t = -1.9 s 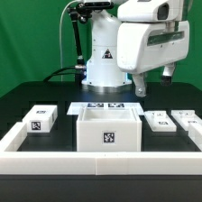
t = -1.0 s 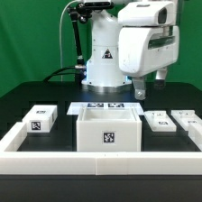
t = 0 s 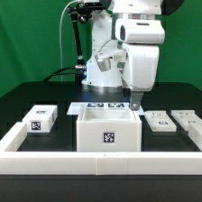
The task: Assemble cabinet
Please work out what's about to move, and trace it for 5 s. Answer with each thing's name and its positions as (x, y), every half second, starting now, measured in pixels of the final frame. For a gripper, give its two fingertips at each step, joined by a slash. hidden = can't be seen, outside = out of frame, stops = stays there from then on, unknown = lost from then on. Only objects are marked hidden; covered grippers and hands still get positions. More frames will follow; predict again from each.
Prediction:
white cabinet body: (109, 129) (109, 129) (109, 129) (109, 129) (109, 128) (108, 127) (109, 126) (115, 129) (132, 135) (137, 136) (149, 137)
gripper: (134, 106)/(132, 96) (132, 108)/(126, 97) (120, 105)/(117, 94) (120, 113)/(117, 101) (120, 122)/(118, 108) (118, 116)/(118, 113) (118, 115)/(118, 114) (122, 116)/(122, 116) (137, 122)/(137, 121) (140, 123)/(140, 122) (160, 126)/(160, 125)

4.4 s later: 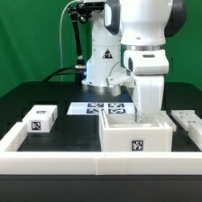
white cabinet body: (135, 135) (146, 137) (158, 138) (169, 139) stops
gripper: (140, 122)/(139, 122) (157, 126)/(156, 125) (169, 127)/(168, 126) (174, 128)/(174, 127) (177, 133)/(170, 123) (178, 136)/(169, 121) (180, 119)/(170, 108) (188, 99)/(179, 91) (190, 106)/(182, 98) (198, 116)/(190, 107) (194, 119)/(187, 110)

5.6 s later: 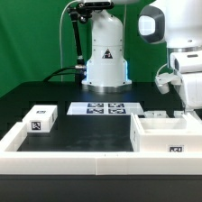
white cabinet door: (190, 121) (190, 121) (189, 110) (172, 104) (172, 106) (171, 107) (171, 107) (170, 107) (170, 108) (172, 110) (175, 113)
gripper: (189, 117)/(188, 115) (189, 116)/(188, 115) (188, 104)/(188, 104) (174, 99)/(173, 99) (171, 101)/(170, 100) (170, 102)/(170, 101) (169, 101)/(169, 101) (169, 102)/(169, 101) (169, 103)/(168, 103) (169, 104)/(168, 103) (174, 107)/(173, 106)

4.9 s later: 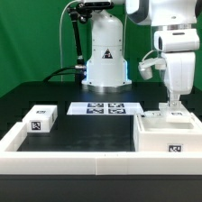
white cabinet door: (175, 112) (176, 113) (180, 120) (182, 124) stops
gripper: (174, 107)/(173, 106) (175, 108)/(175, 107) (178, 115)/(178, 114) (181, 120)/(180, 119) (183, 122)/(179, 117) (185, 125)/(177, 114) (185, 126)/(176, 114) (182, 119)/(174, 110) (169, 97)/(163, 92) (166, 100)/(162, 95) (164, 102)/(162, 94)

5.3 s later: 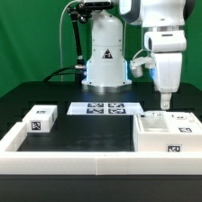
white cabinet door: (160, 121) (160, 121) (160, 121) (161, 121) (161, 121) (159, 117) (155, 107) (146, 104) (146, 104) (147, 105) (148, 106)
gripper: (165, 107)/(160, 98) (160, 116)/(154, 106) (161, 119)/(156, 108) (159, 120)/(156, 113) (158, 117)/(157, 116) (157, 116)/(156, 115) (153, 101)/(153, 101) (142, 97)/(142, 96) (145, 100)/(145, 99) (145, 100)/(145, 99) (145, 101)/(145, 100)

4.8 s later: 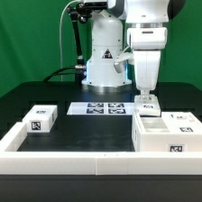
white cabinet door: (147, 105) (148, 107) (148, 109) (148, 111) (151, 115) (153, 118) (156, 124) (157, 125) stops
gripper: (145, 100)/(145, 99) (146, 102)/(146, 101) (144, 105)/(143, 104) (144, 106)/(144, 105) (145, 109)/(144, 108) (148, 115)/(148, 114) (150, 118)/(149, 117) (152, 121)/(150, 119) (155, 127)/(147, 115) (154, 126)/(145, 113) (148, 104)/(149, 95)

